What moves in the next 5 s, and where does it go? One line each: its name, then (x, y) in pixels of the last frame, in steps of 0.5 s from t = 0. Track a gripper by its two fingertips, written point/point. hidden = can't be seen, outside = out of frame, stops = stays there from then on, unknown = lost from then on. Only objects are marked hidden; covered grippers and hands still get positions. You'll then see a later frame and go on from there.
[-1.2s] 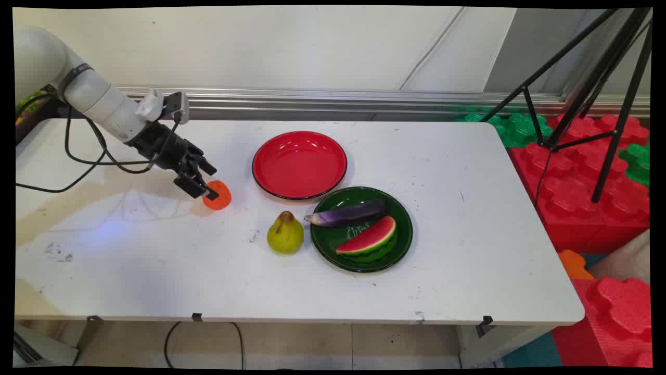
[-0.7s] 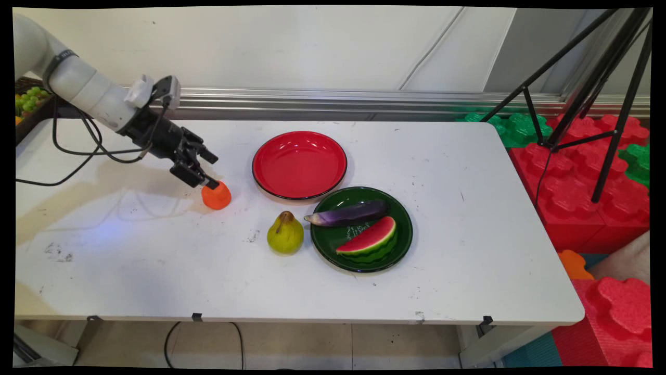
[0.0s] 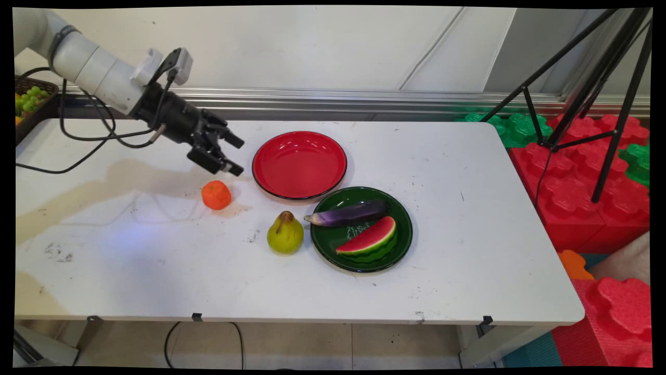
purple eggplant: (348, 214) (348, 214) (348, 214) (348, 214) (348, 214) (348, 214) (348, 214) (350, 214) (350, 209) (347, 197) (322, 191)
black robot gripper: (240, 172)/(241, 144) (270, 172)/(271, 144) (299, 182)/(297, 153) (322, 197)/(318, 168) (335, 212)/(332, 183) (340, 223)/(338, 195) (343, 227)/(342, 203) (344, 223)/(344, 206) (343, 215)/(343, 202) (339, 204)/(339, 190) (313, 199)/(313, 185)

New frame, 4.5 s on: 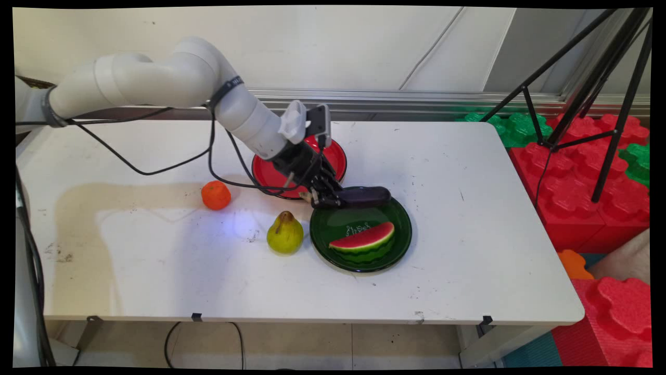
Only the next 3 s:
purple eggplant: (349, 197) (324, 192) (299, 187) (271, 189) (237, 205) (221, 218) (217, 222)
black robot gripper: (340, 204)/(340, 191) (315, 199)/(315, 185) (290, 194)/(290, 180) (261, 196)/(261, 181) (226, 211)/(226, 197) (209, 225)/(209, 211) (204, 238)/(208, 213)

